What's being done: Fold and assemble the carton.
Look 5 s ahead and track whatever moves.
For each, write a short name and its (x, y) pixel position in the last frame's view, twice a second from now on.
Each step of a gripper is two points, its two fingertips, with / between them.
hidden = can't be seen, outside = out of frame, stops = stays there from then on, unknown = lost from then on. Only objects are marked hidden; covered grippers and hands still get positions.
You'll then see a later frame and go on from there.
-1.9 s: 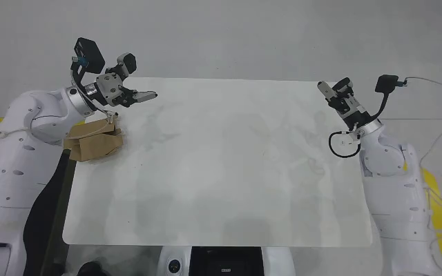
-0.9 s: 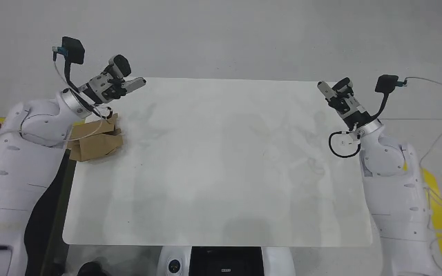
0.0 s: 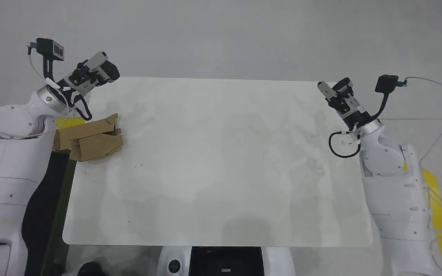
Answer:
brown cardboard carton: (90, 139) (90, 139) (90, 139) (90, 139) (90, 139) (90, 138) (90, 138) (88, 110) (96, 86) (147, 101) (179, 122)
robot's left gripper: (115, 68)/(102, 55) (82, 75)/(64, 56) (47, 92)/(33, 72) (38, 121)/(25, 98) (40, 147)/(30, 121) (60, 154)/(49, 128) (67, 142)/(62, 131) (51, 115)/(51, 114) (61, 66)/(61, 65) (129, 60)/(129, 60) (171, 88)/(171, 88)

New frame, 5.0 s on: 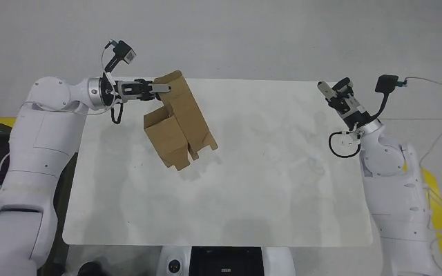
brown cardboard carton: (179, 122) (194, 129) (205, 137) (213, 139) (214, 137) (214, 135) (218, 125) (229, 95) (231, 82) (231, 80) (230, 78)
robot's left gripper: (171, 88)/(171, 88) (192, 94)/(192, 94) (205, 102)/(205, 102) (217, 102)/(217, 102) (219, 99)/(219, 99) (219, 100)/(219, 100) (208, 84)/(204, 78) (194, 75)/(187, 68) (200, 91)/(192, 86) (202, 102)/(197, 97) (204, 103)/(204, 102)
robot's right gripper: (319, 84)/(336, 79) (303, 95)/(316, 87) (269, 111)/(268, 105) (247, 120)/(244, 109) (233, 129)/(229, 117) (222, 124)/(222, 124) (225, 115)/(225, 115) (240, 85)/(240, 85) (242, 74)/(242, 74) (242, 72)/(242, 72) (244, 71)/(244, 71)

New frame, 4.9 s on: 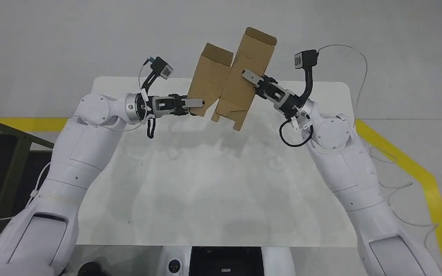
brown cardboard carton: (231, 79) (224, 75) (221, 111) (225, 140) (221, 146) (222, 148) (229, 119) (222, 109) (219, 102) stops
robot's left gripper: (204, 103)/(204, 103) (196, 97)/(196, 97) (191, 122)/(191, 121) (195, 145)/(195, 145) (191, 150)/(191, 150) (191, 151)/(191, 151) (182, 121)/(179, 114) (180, 100)/(170, 92) (184, 97)/(173, 83) (181, 89)/(160, 66) (187, 89)/(168, 66)
robot's right gripper: (243, 71)/(243, 71) (253, 75)/(254, 76) (270, 110)/(267, 107) (272, 129)/(264, 123) (255, 133)/(252, 130) (252, 136)/(252, 136) (260, 115)/(260, 115) (253, 102)/(253, 102) (246, 104)/(246, 104) stops

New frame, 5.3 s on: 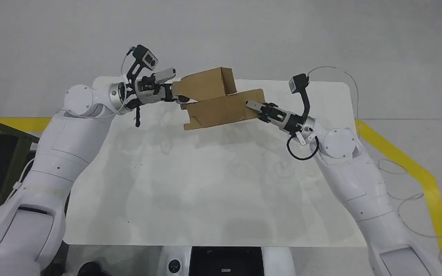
brown cardboard carton: (217, 99) (215, 101) (216, 102) (216, 105) (216, 108) (216, 112) (217, 115) (221, 118) (224, 121) (224, 119) (223, 118)
robot's left gripper: (190, 92)/(173, 71) (192, 90)/(187, 80) (191, 88)/(191, 88) (189, 88)/(189, 88) (198, 96)/(198, 96) (202, 103)/(202, 103) (203, 105)/(203, 105) (207, 108)/(207, 108) (208, 111)/(208, 110) (203, 108)/(191, 98) (200, 106)/(183, 92)
robot's right gripper: (246, 102)/(246, 102) (244, 104)/(244, 104) (245, 105)/(245, 105) (269, 94)/(264, 99) (250, 106)/(237, 109) (238, 107)/(234, 108) (231, 111)/(228, 111) (226, 110)/(224, 111) (226, 116)/(226, 116) (226, 110)/(226, 110) (224, 110)/(224, 110)

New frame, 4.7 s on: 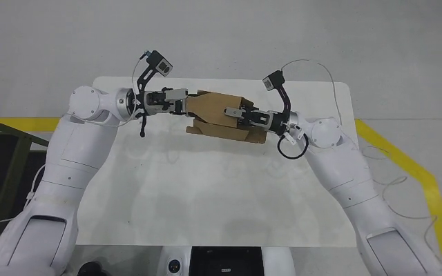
brown cardboard carton: (223, 117) (223, 118) (224, 120) (229, 125) (224, 128) (228, 125) (223, 131) (220, 136) (223, 129) (224, 115) (224, 104)
robot's left gripper: (201, 106)/(185, 93) (200, 107)/(183, 92) (202, 108)/(186, 94) (211, 115)/(195, 100) (219, 118)/(206, 103) (210, 107)/(193, 91) (199, 108)/(185, 92) (203, 111)/(188, 96) (198, 106)/(183, 90) (200, 113)/(185, 97) (202, 117)/(186, 101)
robot's right gripper: (225, 110)/(224, 110) (224, 110)/(224, 110) (224, 113)/(224, 113) (227, 118)/(227, 118) (221, 121)/(221, 121) (226, 116)/(226, 116) (221, 125)/(221, 125) (216, 133)/(216, 133) (221, 120)/(221, 120) (224, 106)/(224, 107) (224, 96)/(224, 96)

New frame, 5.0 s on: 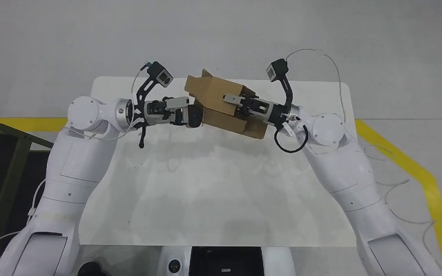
brown cardboard carton: (224, 104) (222, 101) (220, 97) (224, 98) (228, 105) (225, 109) (222, 112) (219, 114) (217, 115) (215, 116) (226, 104)
robot's left gripper: (202, 117)/(186, 101) (204, 122)/(188, 106) (202, 118)/(185, 101) (198, 114)/(180, 96) (172, 100)/(165, 86) (176, 112)/(183, 103) (185, 120)/(192, 115) (189, 120)/(194, 115) (192, 121)/(196, 115) (193, 123)/(197, 117) (185, 119)/(189, 111)
robot's right gripper: (224, 96)/(224, 96) (222, 93)/(222, 94) (214, 102)/(214, 102) (221, 95)/(221, 95) (232, 101)/(232, 102) (223, 108)/(223, 108) (221, 109)/(221, 109) (221, 111)/(221, 111) (217, 115)/(216, 115) (215, 116)/(215, 116) (226, 103)/(225, 103)

